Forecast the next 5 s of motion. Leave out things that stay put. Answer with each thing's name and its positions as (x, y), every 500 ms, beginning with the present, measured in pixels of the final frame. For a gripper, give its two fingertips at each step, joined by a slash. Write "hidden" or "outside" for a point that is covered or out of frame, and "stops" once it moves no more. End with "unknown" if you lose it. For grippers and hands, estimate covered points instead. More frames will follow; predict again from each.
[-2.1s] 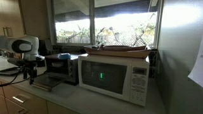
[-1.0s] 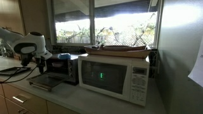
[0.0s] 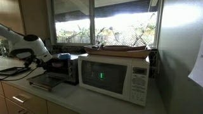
light purple bowl: (58, 64) (58, 64) (58, 64) (58, 64) (58, 64) (58, 64) (57, 64) (55, 65) (53, 64) (51, 63) (48, 63)
gripper: (49, 69)/(50, 61) (47, 68)/(49, 60) (49, 68)/(52, 60) (52, 70)/(54, 61) (55, 68)/(56, 63) (56, 67)/(57, 66) (54, 68)/(55, 67) (54, 70)/(54, 69) (55, 72)/(55, 71) (57, 65)/(57, 64) (54, 62)/(54, 62)

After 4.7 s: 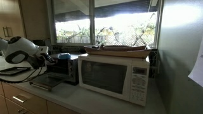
light purple bowl: (50, 62) (47, 64) (41, 66) (39, 67) (37, 66) (36, 66) (36, 66) (36, 66) hidden hidden hidden
gripper: (56, 63)/(55, 62) (52, 65)/(52, 65) (47, 69)/(47, 68) (47, 68)/(46, 68) (45, 66)/(44, 66) (44, 69)/(44, 68) (43, 72)/(43, 71) (42, 74)/(42, 73) (39, 72)/(39, 72) (40, 72)/(41, 71) (39, 68)/(40, 68)

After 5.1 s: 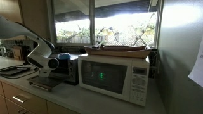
gripper: (39, 67)/(40, 67) (41, 68)/(42, 68) (43, 64)/(44, 64) (46, 63)/(47, 63) (48, 63)/(49, 63) (46, 63)/(52, 64) (44, 64)/(53, 65) (42, 63)/(52, 64) (39, 67)/(50, 67) (39, 71)/(49, 70) (38, 71)/(48, 71)

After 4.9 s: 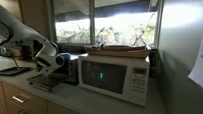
gripper: (38, 71)/(49, 71) (37, 71)/(48, 69) (40, 72)/(50, 69) (43, 69)/(51, 63) (50, 65)/(54, 56) (51, 62)/(55, 54) (54, 62)/(56, 53) (57, 61)/(59, 52) (60, 59)/(61, 53) (60, 59)/(61, 54) (62, 55)/(62, 52)

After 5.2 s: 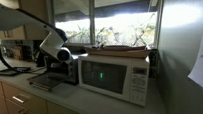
blue bowl: hidden hidden hidden hidden hidden (48, 64) (49, 65) (53, 65) (56, 65) hidden hidden
gripper: (63, 52)/(63, 52) (59, 50)/(59, 50) (48, 50)/(48, 50) (48, 51)/(48, 51) (50, 55)/(50, 55) (50, 59)/(50, 59) (51, 60)/(51, 60) (55, 60)/(55, 60) (58, 59)/(58, 59) (58, 61)/(58, 60) (60, 64)/(60, 60)

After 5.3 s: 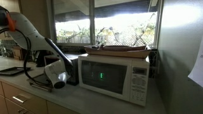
gripper: (60, 67)/(60, 60) (60, 67)/(60, 60) (59, 67)/(60, 60) (57, 67)/(59, 60) (56, 59)/(60, 52) (56, 59)/(59, 52) (55, 59)/(57, 55) (53, 59)/(53, 58) (51, 56)/(51, 55) (52, 57)/(52, 56) (51, 58)/(51, 58)

